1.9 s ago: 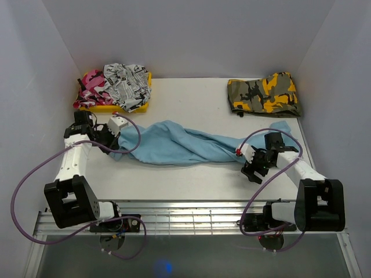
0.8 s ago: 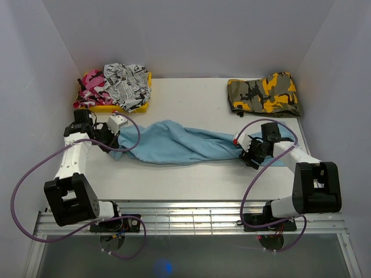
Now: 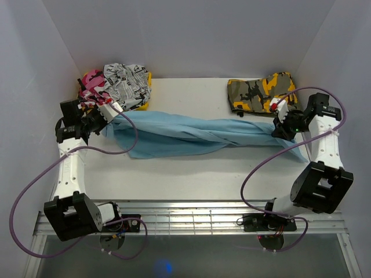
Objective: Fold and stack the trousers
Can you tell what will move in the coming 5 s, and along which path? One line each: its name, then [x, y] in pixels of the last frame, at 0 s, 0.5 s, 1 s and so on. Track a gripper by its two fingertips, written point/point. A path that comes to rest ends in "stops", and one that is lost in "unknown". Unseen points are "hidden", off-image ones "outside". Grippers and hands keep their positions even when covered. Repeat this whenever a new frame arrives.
light blue trousers: [190, 135] [195, 145] [191, 142] [198, 138] [203, 143] [192, 159] [192, 158] [186, 156] [183, 155] [180, 155] [185, 154]
robot's left gripper: [106, 118]/[106, 118] [112, 139]/[112, 139] [118, 146]/[118, 146] [102, 59]/[102, 59] [117, 166]/[117, 166] [100, 138]/[111, 150] [104, 141]/[111, 142] [108, 122]/[108, 122] [95, 129]/[105, 129] [104, 148]/[113, 149] [100, 155]/[102, 155]
robot's right gripper: [273, 135]/[273, 135] [287, 145]/[287, 145] [279, 150]/[279, 150] [279, 106]/[279, 106] [279, 164]/[279, 163] [286, 158]/[292, 144] [266, 140]/[274, 130] [267, 147]/[276, 137] [269, 145]/[279, 135] [264, 135]/[264, 135] [304, 106]/[304, 106]

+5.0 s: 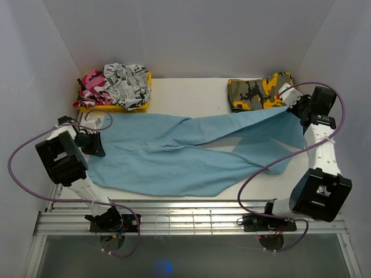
light blue trousers: [185, 153] [180, 156] [175, 153] [176, 154] [178, 154] [179, 154] [181, 154] [183, 156] stops
robot's left gripper: [101, 155]/[104, 155] [90, 155]/[92, 155] [90, 155]/[91, 155] [89, 155]/[91, 155] [87, 156]/[92, 156] [87, 157]/[92, 156] [86, 157]/[91, 156] [87, 157]/[91, 156] [88, 156]/[88, 156] stops
robot's right gripper: [302, 107]/[302, 107] [298, 131]/[298, 131] [291, 79]/[291, 79] [291, 156]/[291, 154] [315, 142]/[323, 131] [272, 184]/[272, 169] [271, 172]/[271, 172] [292, 168]/[292, 168] [276, 151]/[276, 151] [268, 127]/[275, 116] [283, 166]/[296, 170]

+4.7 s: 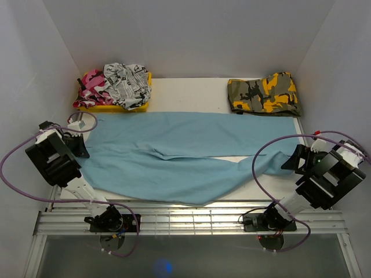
light blue trousers: [183, 156] [186, 153] [189, 151] [192, 153] [188, 152] [185, 148] stops
robot's left gripper: [88, 156]/[88, 156] [87, 155]/[87, 155] [88, 155]/[88, 155] [89, 155]/[89, 155] [88, 155]/[88, 155] [88, 155]/[88, 155] [88, 155]/[88, 155] [85, 148]/[85, 148] [89, 148]/[89, 148] [91, 150]/[91, 150] [91, 150]/[91, 150]
robot's right gripper: [282, 167]/[294, 171] [280, 170]/[292, 173] [305, 160]/[306, 160] [309, 165]/[310, 164] [287, 130]/[287, 130] [279, 135]/[292, 131] [277, 143]/[287, 142] [278, 142]/[285, 142] [281, 142]/[288, 141] [282, 143]/[285, 142] [286, 139]/[286, 139]

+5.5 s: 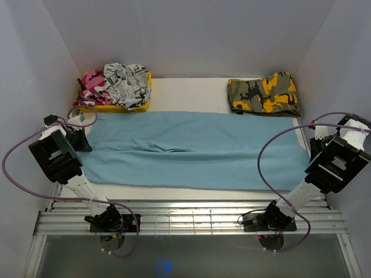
robot's left gripper: [91, 150]/[91, 150] [85, 157]/[85, 157] [80, 160]/[89, 161] [85, 136]/[93, 139] [88, 122]/[95, 121] [89, 123]/[96, 122] [85, 120]/[93, 119] [86, 122]/[94, 121] [89, 122]/[96, 122] [92, 121]/[98, 120] [94, 121]/[94, 121]
robot's right gripper: [310, 167]/[310, 167] [304, 180]/[304, 180] [305, 169]/[316, 167] [296, 139]/[305, 136] [283, 121]/[294, 121] [279, 120]/[292, 119] [278, 118]/[292, 117] [274, 118]/[284, 117] [275, 119]/[275, 119] [274, 119]/[274, 119] [282, 114]/[283, 114]

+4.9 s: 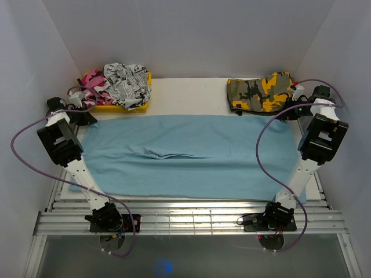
light blue trousers: [191, 158] [190, 155] [189, 145] [188, 137] [197, 128] [191, 128] [197, 131] [198, 154] [195, 158] [193, 159] [194, 162]
robot's left gripper: [97, 121]/[97, 121] [86, 115]/[86, 115] [81, 99]/[81, 99] [79, 88]/[79, 88] [76, 94]/[76, 94] [77, 93]/[77, 93] [77, 92]/[77, 92] [78, 118]/[78, 118] [78, 125]/[78, 125] [79, 136]/[79, 136] [77, 151]/[82, 158]
robot's right gripper: [276, 117]/[276, 117] [288, 112]/[288, 112] [293, 94]/[293, 94] [291, 81]/[291, 81] [306, 48]/[306, 48] [288, 45]/[288, 45] [303, 54]/[303, 53] [286, 146]/[286, 146] [289, 159]/[289, 159] [282, 190]/[282, 189] [294, 187]/[299, 181]

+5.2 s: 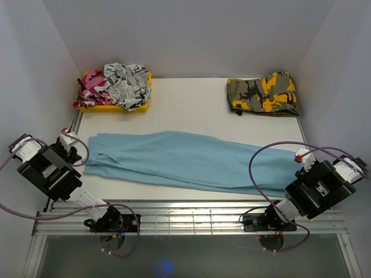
light blue trousers: [194, 163] [194, 163] [196, 155] [196, 147] stops
robot's left gripper: [77, 150]/[82, 157] [105, 154]/[110, 162] [108, 156]/[112, 157] [90, 138]/[97, 142] [84, 149]/[91, 153] [88, 150]/[94, 156] [88, 149]/[94, 155] [90, 153]/[96, 159] [91, 155]/[95, 162] [87, 150]/[92, 158] [90, 155]/[90, 155]
robot's right gripper: [298, 181]/[305, 171] [285, 155]/[292, 139] [255, 154]/[259, 145] [220, 127]/[223, 116] [177, 166]/[177, 160] [173, 166]/[174, 160] [170, 163]/[170, 156] [173, 164]/[172, 160] [172, 161]/[172, 161] [173, 151]/[173, 151] [173, 155]/[174, 148]

